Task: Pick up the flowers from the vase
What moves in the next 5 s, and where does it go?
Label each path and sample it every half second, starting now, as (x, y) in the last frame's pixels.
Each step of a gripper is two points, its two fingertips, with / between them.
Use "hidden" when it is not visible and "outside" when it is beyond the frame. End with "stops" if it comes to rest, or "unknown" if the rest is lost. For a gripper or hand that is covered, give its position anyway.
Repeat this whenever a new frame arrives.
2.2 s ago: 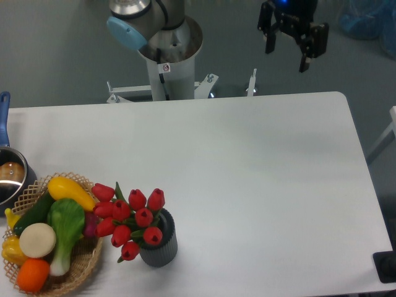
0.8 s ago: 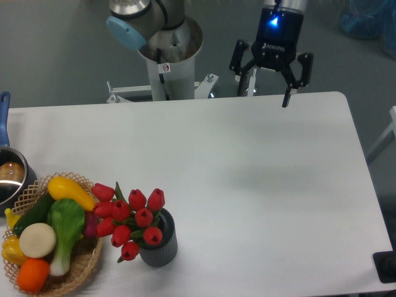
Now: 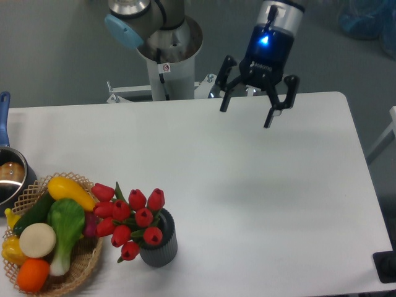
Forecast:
gripper: (270, 123)/(229, 110) (244, 149)/(207, 131) (229, 167)/(194, 145) (221, 183)/(189, 158) (203, 193)/(174, 165) (203, 204)/(175, 176) (196, 221)/(169, 190) (181, 226)/(157, 195) (171, 232)/(150, 200) (165, 235)/(145, 203) (161, 236)/(141, 203)

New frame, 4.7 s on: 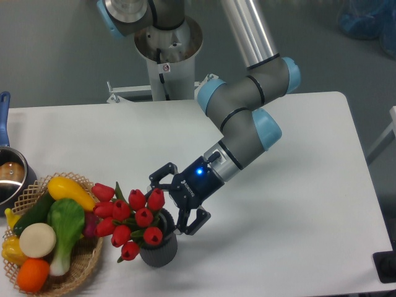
red tulip bouquet: (130, 220) (130, 220) (130, 220) (130, 219) (128, 218) (130, 223) (130, 222) (126, 212) (120, 200) (115, 190) (116, 183)
gripper: (165, 235)/(144, 203) (158, 238)/(138, 205) (157, 240)/(137, 206) (152, 241)/(133, 207) (145, 239)/(129, 209) (143, 237)/(133, 219) (145, 235)/(138, 222) (139, 225)/(131, 211) (133, 215)/(125, 201) (127, 205)/(118, 190) (126, 201)/(117, 186)

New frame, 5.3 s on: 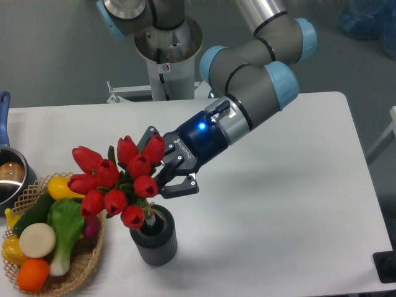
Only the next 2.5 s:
red tulip bouquet: (118, 180) (124, 169) (131, 159) (174, 150) (251, 143) (279, 137)
gripper: (131, 199)/(120, 183) (138, 194)/(126, 177) (128, 174)/(115, 156) (172, 179)/(156, 164) (254, 161)/(234, 148) (278, 157)/(258, 146)

